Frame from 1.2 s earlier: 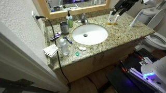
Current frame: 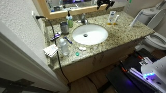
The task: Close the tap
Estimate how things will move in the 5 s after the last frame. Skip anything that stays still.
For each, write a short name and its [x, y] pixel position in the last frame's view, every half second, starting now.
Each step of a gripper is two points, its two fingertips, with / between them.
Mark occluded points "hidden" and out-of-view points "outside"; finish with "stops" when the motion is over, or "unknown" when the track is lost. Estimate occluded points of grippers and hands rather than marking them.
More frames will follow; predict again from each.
black robot gripper: [98, 9]/[106, 10] [91, 9]/[99, 10] [85, 11]/[93, 11] [82, 14]/[89, 14] [81, 15]/[87, 15] [82, 16]/[86, 16] [83, 16]/[85, 17] [83, 17]/[85, 17] [83, 17]/[85, 17] [83, 18]/[86, 18] [82, 19]/[88, 19]

